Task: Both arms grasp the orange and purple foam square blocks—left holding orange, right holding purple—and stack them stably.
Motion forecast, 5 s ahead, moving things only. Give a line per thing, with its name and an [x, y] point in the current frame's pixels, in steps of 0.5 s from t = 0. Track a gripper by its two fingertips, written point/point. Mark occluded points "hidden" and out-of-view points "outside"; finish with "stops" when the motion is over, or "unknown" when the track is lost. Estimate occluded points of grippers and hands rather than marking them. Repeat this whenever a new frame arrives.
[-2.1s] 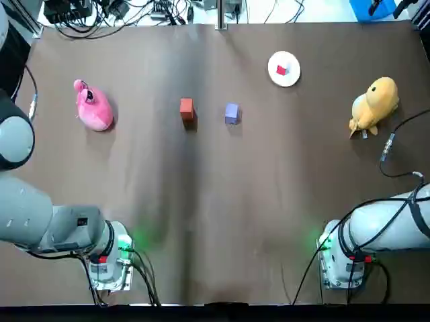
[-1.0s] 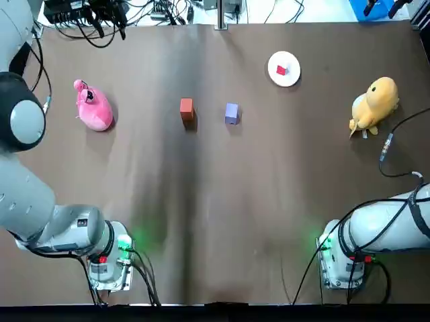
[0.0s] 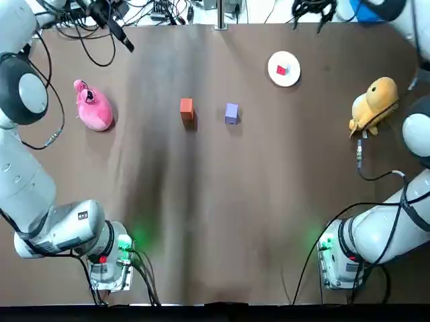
purple foam block: [232, 114] [232, 114] [232, 114] [232, 114] [232, 114] [232, 114] [232, 114] [232, 114] [231, 115] [230, 111] [228, 103]
left gripper: [130, 48]/[132, 52] [152, 51]/[143, 58] [163, 55]/[153, 67] [167, 58]/[157, 76] [170, 66]/[160, 88] [172, 72]/[163, 95] [176, 77]/[169, 100] [179, 83]/[174, 105] [182, 90]/[179, 111] [184, 96]/[181, 117] [186, 100]/[184, 119]
right gripper: [294, 29]/[318, 33] [265, 44]/[284, 56] [250, 60]/[260, 78] [243, 76]/[245, 95] [238, 84]/[236, 102] [237, 94]/[236, 113] [236, 100]/[235, 119] [235, 105]/[234, 122] [234, 108]/[232, 123] [232, 104]/[231, 118] [230, 96]/[228, 110]

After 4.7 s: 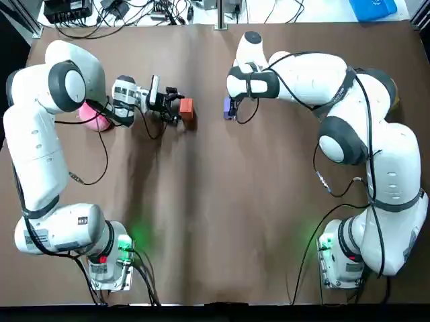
orange foam block: [187, 109] [187, 109] [190, 107] [202, 103] [216, 109] stops
purple foam block: [230, 109] [227, 100] [223, 95] [218, 91] [214, 91] [216, 93] [217, 97] [217, 100] stops
left gripper: [185, 97]/[181, 118] [187, 102]/[185, 119] [191, 100]/[190, 117] [202, 96]/[203, 112] [216, 102]/[217, 117] stops
right gripper: [232, 102]/[230, 115] [229, 93]/[227, 107] [225, 88]/[224, 102] [221, 84]/[219, 98] [217, 84]/[216, 98] [219, 87]/[218, 101] [219, 91]/[218, 105] [219, 94]/[218, 108] stops

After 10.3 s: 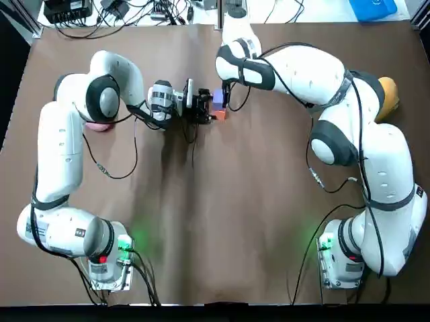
left gripper: [214, 97]/[216, 118] [213, 96]/[215, 116] [213, 95]/[213, 115] [212, 95]/[210, 115] [204, 89]/[202, 110] [193, 77]/[191, 99] [181, 65]/[180, 87] [167, 58]/[165, 77] [153, 50]/[151, 66] [137, 33]/[136, 53] [120, 36]/[122, 44]
right gripper: [226, 89]/[224, 107] [227, 85]/[226, 103] [232, 71]/[232, 89] [247, 47]/[252, 66] [273, 32]/[290, 48] [307, 25]/[330, 36] [338, 22]/[365, 27] [355, 19]/[381, 22] [371, 16]/[398, 17] [378, 11]/[405, 13] [378, 8]/[406, 10]

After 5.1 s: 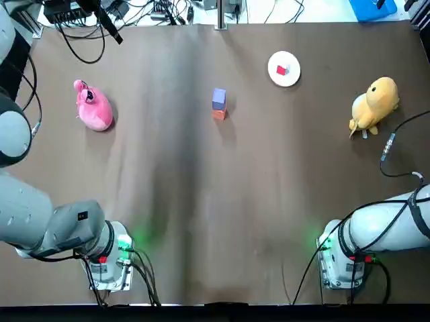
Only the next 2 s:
left gripper: [118, 37]/[120, 43] [91, 29]/[107, 35] [70, 20]/[93, 19] [69, 16]/[90, 13] [73, 16]/[94, 13]
right gripper: [378, 8]/[406, 10] [377, 8]/[405, 10] [376, 8]/[403, 10] [371, 9]/[398, 10] [366, 11]/[393, 11]

